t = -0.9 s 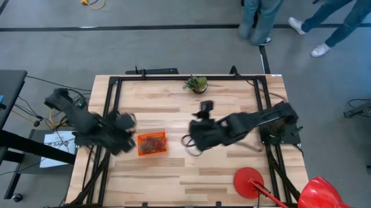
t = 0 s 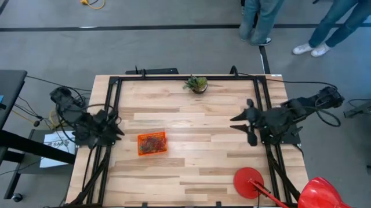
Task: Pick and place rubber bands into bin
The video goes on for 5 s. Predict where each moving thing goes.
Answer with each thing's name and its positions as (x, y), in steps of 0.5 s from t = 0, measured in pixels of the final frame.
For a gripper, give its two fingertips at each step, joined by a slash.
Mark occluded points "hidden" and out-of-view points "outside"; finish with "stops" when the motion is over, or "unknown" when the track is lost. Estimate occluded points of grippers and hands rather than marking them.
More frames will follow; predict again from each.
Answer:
robot's left gripper: (125, 135)/(122, 139) (121, 132)/(119, 136) (129, 136)/(126, 140) (134, 141)/(132, 145) (139, 141)/(137, 145) stops

